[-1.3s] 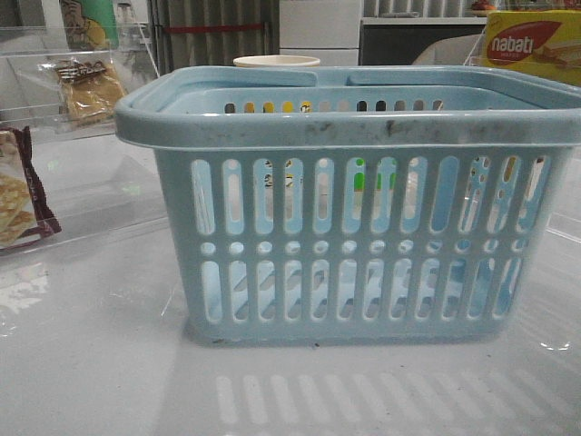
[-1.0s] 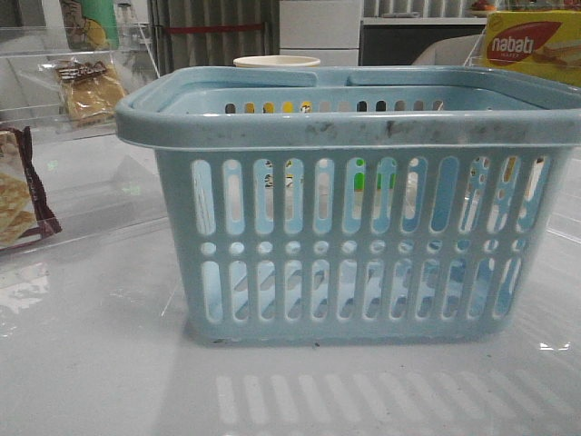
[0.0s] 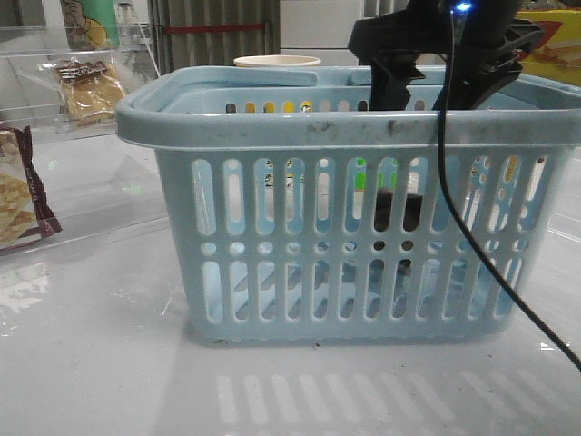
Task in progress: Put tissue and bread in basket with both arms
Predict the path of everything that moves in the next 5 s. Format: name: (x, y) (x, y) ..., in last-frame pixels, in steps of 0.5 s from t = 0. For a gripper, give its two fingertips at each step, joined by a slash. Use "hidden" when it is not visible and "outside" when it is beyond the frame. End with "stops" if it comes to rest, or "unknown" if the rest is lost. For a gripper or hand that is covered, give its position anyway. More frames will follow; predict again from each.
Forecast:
small black tissue pack: (396, 231) (382, 251) stops
bread in clear wrapper: (89, 91) (89, 91) (89, 91) (89, 91) (89, 91) (90, 90) (91, 90) (93, 89) hidden hidden (281, 16)
left gripper: outside outside outside outside (33, 44)/(44, 22) (52, 58)/(62, 31) (78, 78)/(86, 43) (99, 94)/(106, 53) outside outside outside
right gripper: (379, 150)/(430, 150) (379, 41)/(451, 34) outside outside outside outside outside outside outside outside outside

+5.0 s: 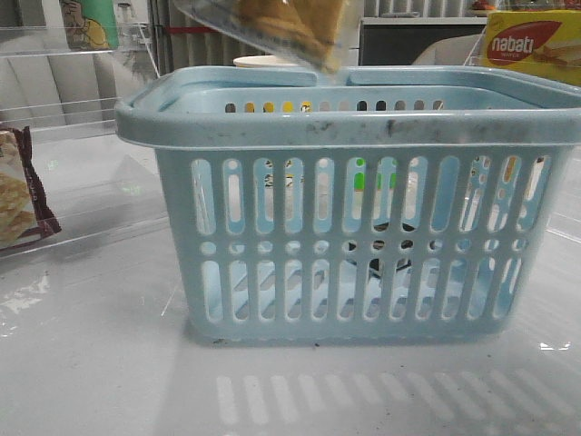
bread in clear wrapper: (281, 16) (285, 113) (289, 209) (290, 229) stops

